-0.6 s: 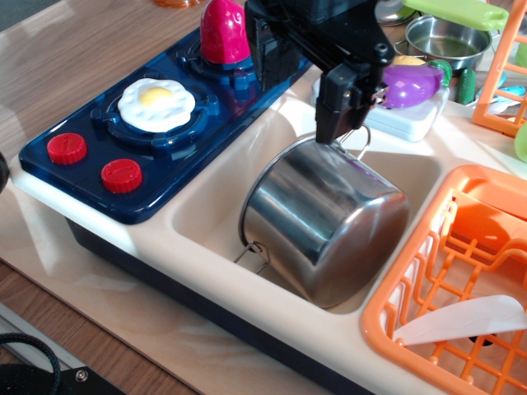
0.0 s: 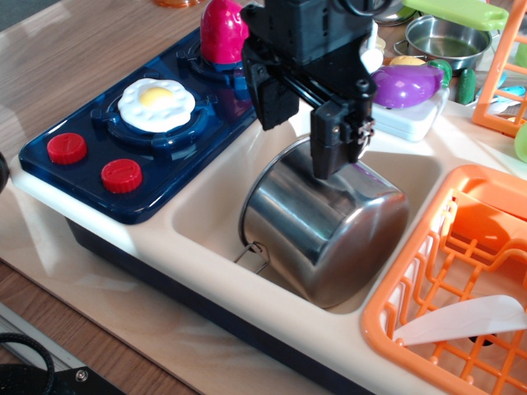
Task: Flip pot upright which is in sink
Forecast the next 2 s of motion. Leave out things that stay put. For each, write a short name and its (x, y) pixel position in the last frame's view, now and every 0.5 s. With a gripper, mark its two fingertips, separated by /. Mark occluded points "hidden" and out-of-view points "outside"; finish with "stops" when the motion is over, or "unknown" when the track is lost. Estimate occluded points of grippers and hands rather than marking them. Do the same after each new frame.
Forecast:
steel pot with handles: (324, 219) (325, 220) (331, 228) (324, 226) (317, 223)
black robot gripper: (275, 126)/(326, 176) (279, 155)/(336, 184) (287, 184)/(358, 214) (308, 199)/(362, 226) (329, 215)/(366, 239)

